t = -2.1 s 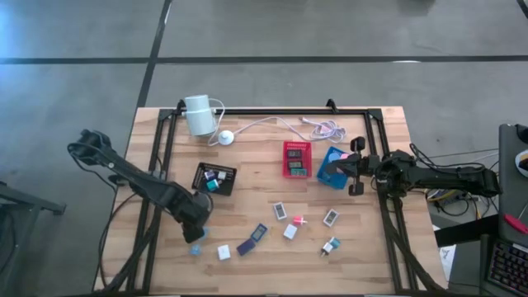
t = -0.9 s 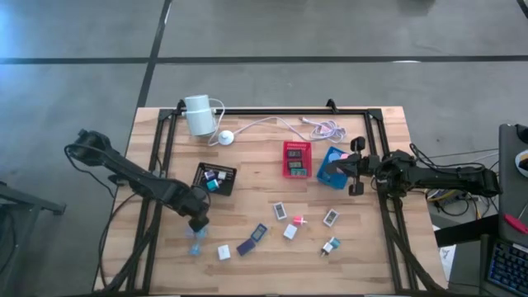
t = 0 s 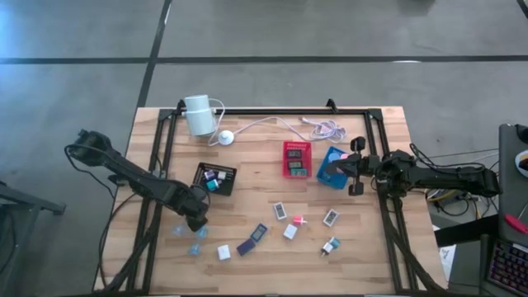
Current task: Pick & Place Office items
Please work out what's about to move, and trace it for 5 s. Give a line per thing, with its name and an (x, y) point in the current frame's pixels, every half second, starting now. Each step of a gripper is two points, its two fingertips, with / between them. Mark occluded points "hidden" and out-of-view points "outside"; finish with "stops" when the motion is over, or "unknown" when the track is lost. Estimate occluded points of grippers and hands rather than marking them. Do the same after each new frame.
purple hourglass: (183, 226) (201, 215) (224, 181) (241, 166) (249, 153) (250, 139) (249, 131) (249, 127) (252, 127) stops
robot's left gripper: (191, 208)/(197, 215) (215, 199)/(218, 209) (233, 164)/(236, 177) (245, 150)/(249, 165) (251, 137)/(254, 152) (243, 122)/(248, 138) (243, 111)/(249, 126) (241, 107)/(248, 122) (247, 109)/(253, 124) stops
robot's right gripper: (332, 162)/(332, 162) (332, 162)/(332, 162) (333, 165)/(333, 164) (315, 166)/(314, 155) (284, 169)/(282, 151) (274, 155)/(276, 134) (262, 142)/(266, 122) (262, 148)/(265, 124) (262, 144)/(266, 120) (261, 140)/(266, 117) (261, 136)/(263, 122)

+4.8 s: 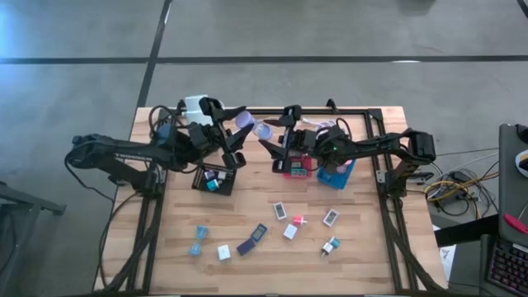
purple hourglass: (254, 126) (255, 127) (258, 125) (262, 125) (262, 126) (263, 128) (274, 130) (293, 131) (313, 133) (331, 143) (348, 157)
robot's left gripper: (246, 108)/(252, 123) (248, 109)/(256, 127) (241, 114)/(247, 132) (231, 138)/(233, 155) (210, 149)/(211, 164) (209, 163)/(210, 172) (207, 166)/(207, 171) (208, 164)/(209, 169) stops
robot's right gripper: (261, 137)/(265, 119) (260, 137)/(263, 123) (265, 136)/(268, 122) (268, 135)/(272, 122) (268, 137)/(271, 124) (268, 139)/(271, 126) (284, 142)/(287, 128) (314, 145)/(318, 132) (322, 144)/(327, 132) (341, 152)/(344, 140) (359, 165)/(362, 155)

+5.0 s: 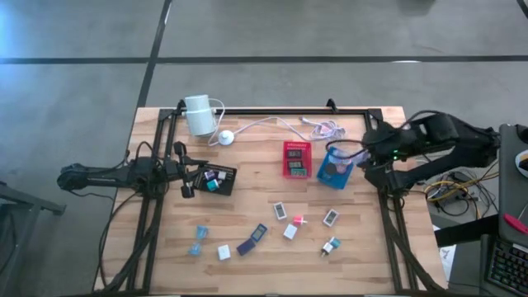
purple hourglass: (348, 157) (344, 162) (340, 166) (336, 170) (331, 172) (327, 174) (332, 173) stops
robot's right gripper: (359, 165)/(362, 155) (347, 176)/(348, 166) (349, 175)/(348, 165) (351, 175)/(349, 165) (350, 176)/(347, 165) (346, 178)/(344, 168) (342, 182)/(340, 172) (342, 184)/(340, 174) (341, 184)/(339, 172) (344, 179)/(343, 166) (340, 162)/(344, 154)

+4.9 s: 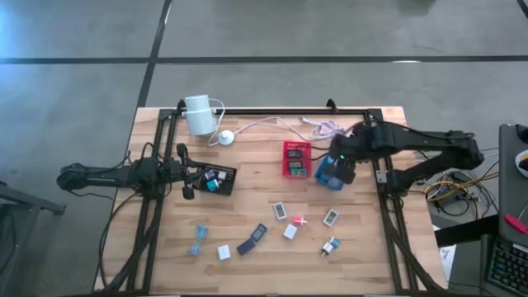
blue hourglass: (332, 163) (332, 161) (332, 160) (332, 160) (333, 157) (333, 154) stops
robot's right gripper: (341, 160)/(345, 150) (347, 174)/(348, 173) (345, 175)/(345, 175) (342, 178)/(342, 178) (340, 177)/(340, 177) (339, 171)/(339, 171) (341, 170)/(341, 170) (324, 176)/(324, 176) (342, 168)/(342, 168) (342, 171)/(342, 171) (338, 173)/(338, 173)

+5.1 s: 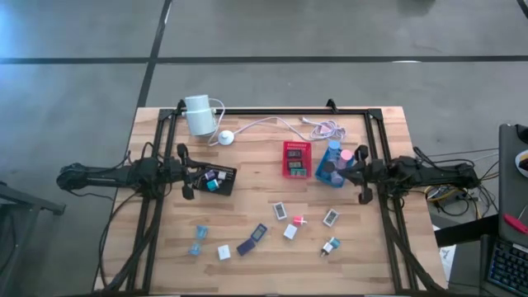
white digital thermometer: (280, 211) (280, 211) (280, 211) (280, 211) (279, 212) (277, 205) (274, 197) (256, 179) (232, 168) (245, 157) (266, 144)
robot's left gripper: (210, 165)/(211, 169) (219, 163)/(220, 167) (254, 195)/(250, 203) (284, 206)/(274, 218) (286, 211)/(274, 220) (281, 213)/(275, 217) (278, 197)/(272, 204) (258, 173)/(255, 182) (235, 167)/(234, 176) (231, 161)/(230, 170) (265, 141)/(265, 150)

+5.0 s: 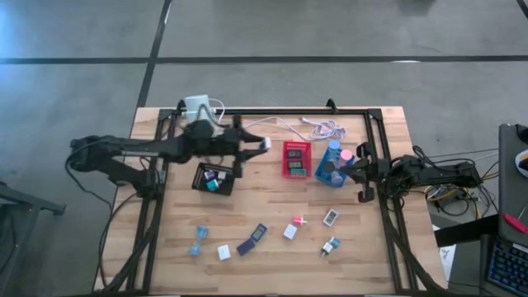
white digital thermometer: (266, 144) (295, 152) (302, 160) (301, 164) (300, 166) stops
robot's left gripper: (265, 141)/(265, 150) (298, 149)/(299, 157) (304, 161)/(305, 167) (302, 160)/(303, 170) (297, 156)/(297, 168) (244, 147)/(244, 156) (215, 158)/(215, 158) stops
robot's right gripper: (340, 169)/(340, 169) (340, 169)/(340, 169) (340, 169)/(340, 169) (340, 169)/(340, 169) (340, 169)/(340, 169) (340, 169)/(340, 169) (339, 170)/(339, 169) (339, 170)/(339, 170) (338, 171)/(338, 171) (333, 173)/(333, 173) (319, 181)/(318, 178)

